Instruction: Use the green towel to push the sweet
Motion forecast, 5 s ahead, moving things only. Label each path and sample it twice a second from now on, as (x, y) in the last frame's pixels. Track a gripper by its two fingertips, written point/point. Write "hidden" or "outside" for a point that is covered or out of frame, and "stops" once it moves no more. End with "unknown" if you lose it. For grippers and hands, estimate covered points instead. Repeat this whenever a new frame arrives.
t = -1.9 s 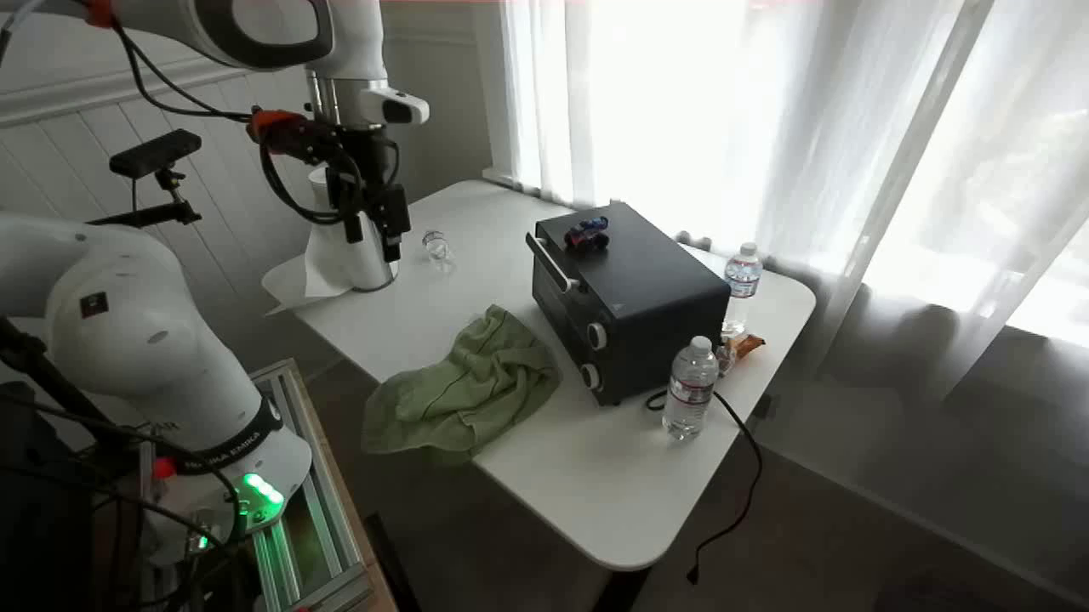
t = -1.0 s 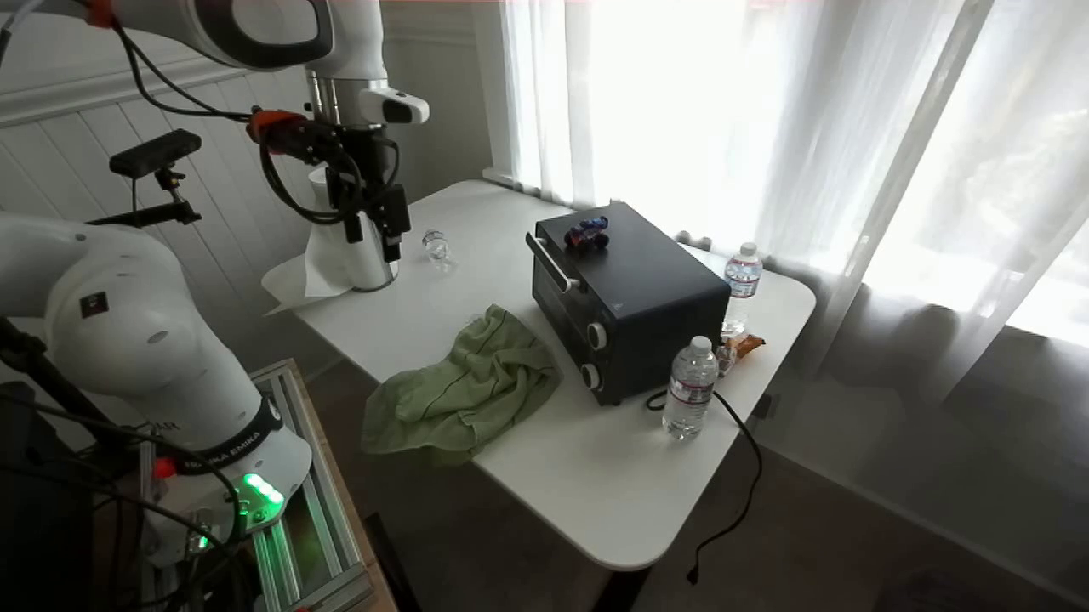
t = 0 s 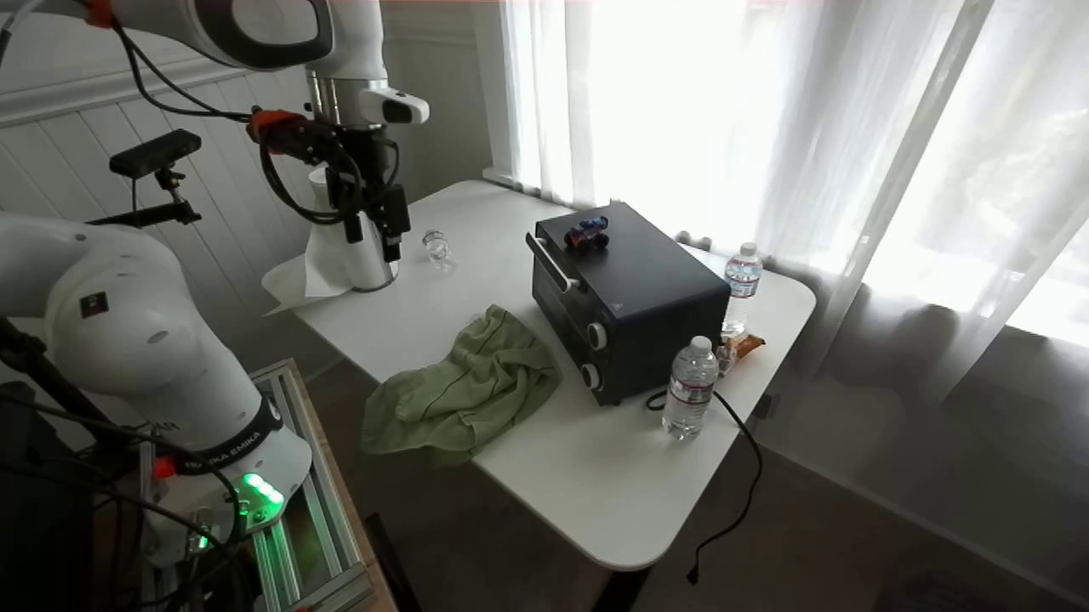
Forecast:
gripper: (393, 259)/(359, 243) (391, 271)/(358, 253) (396, 290)/(364, 268) (434, 316)/(406, 291) (462, 361)/(439, 335) (457, 388)/(436, 362) (447, 396)/(428, 368) (445, 403)/(431, 376) (447, 404)/(439, 387) (448, 394)/(447, 392) (460, 364)/(459, 362)

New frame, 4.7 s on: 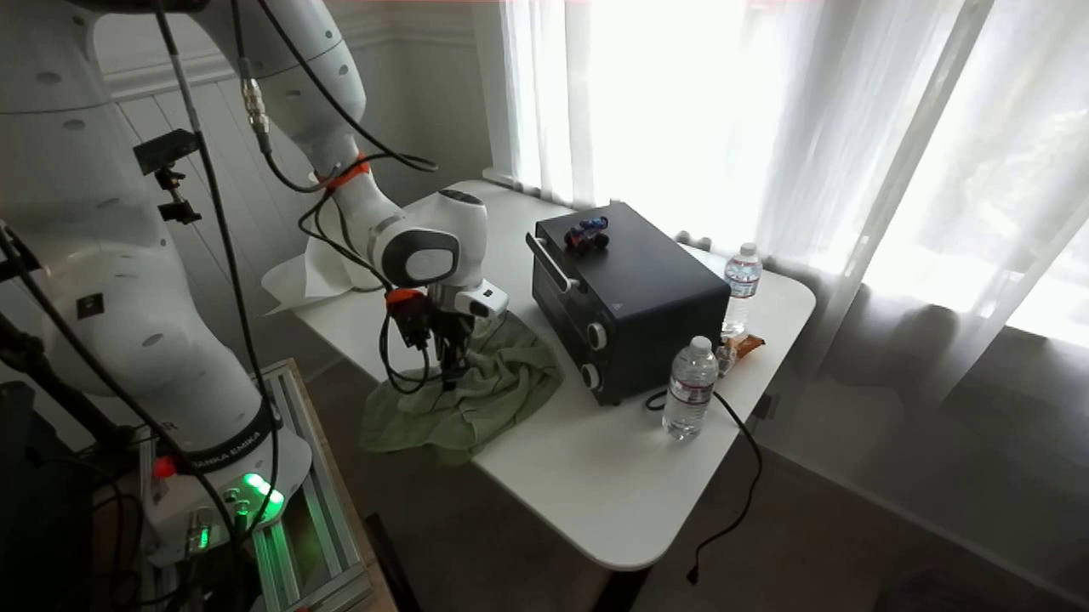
green towel: (463, 391) (466, 384) (469, 373) (464, 356) (452, 329) (446, 295) (450, 262) (458, 222) (464, 207) (462, 222) (455, 254)
gripper: (449, 388)/(448, 386) (465, 344)/(464, 343) (465, 274)/(463, 273) (464, 267)/(462, 267) (440, 209)/(438, 209) (435, 186)/(433, 187) (427, 163)/(424, 164) (428, 113)/(426, 113) (432, 101)/(429, 102) (413, 125)/(410, 126) (423, 162)/(421, 163)

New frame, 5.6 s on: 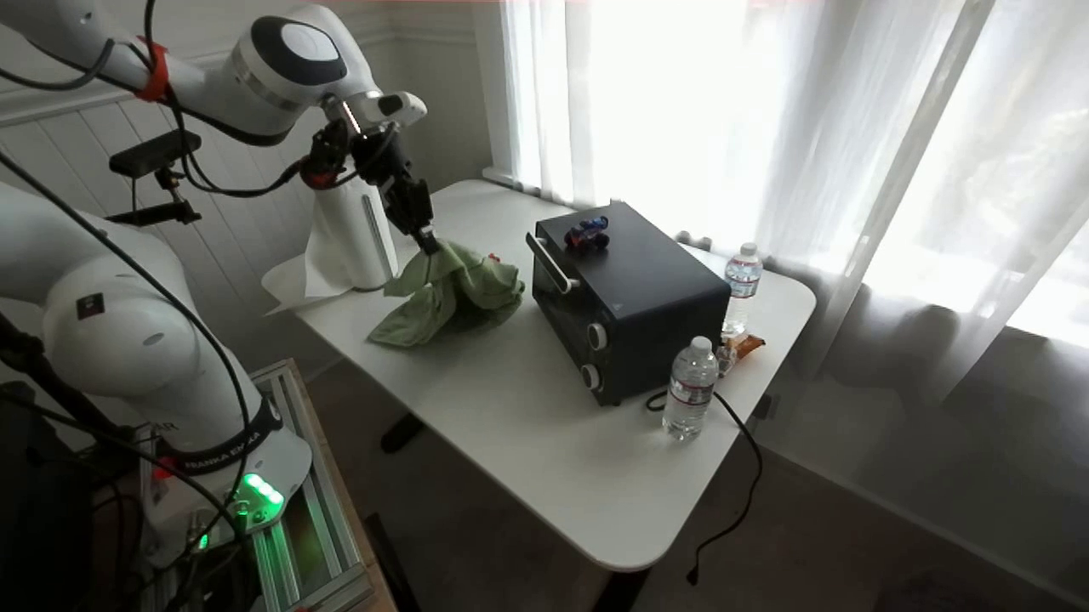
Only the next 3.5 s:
green towel: (447, 292) (447, 331) stops
gripper: (435, 250)/(434, 251) (429, 320)/(429, 320) (446, 340)/(446, 341) (467, 302)/(466, 301) (459, 301)/(458, 300) (447, 317)/(446, 316) (454, 297)/(439, 287) (442, 261)/(419, 250)

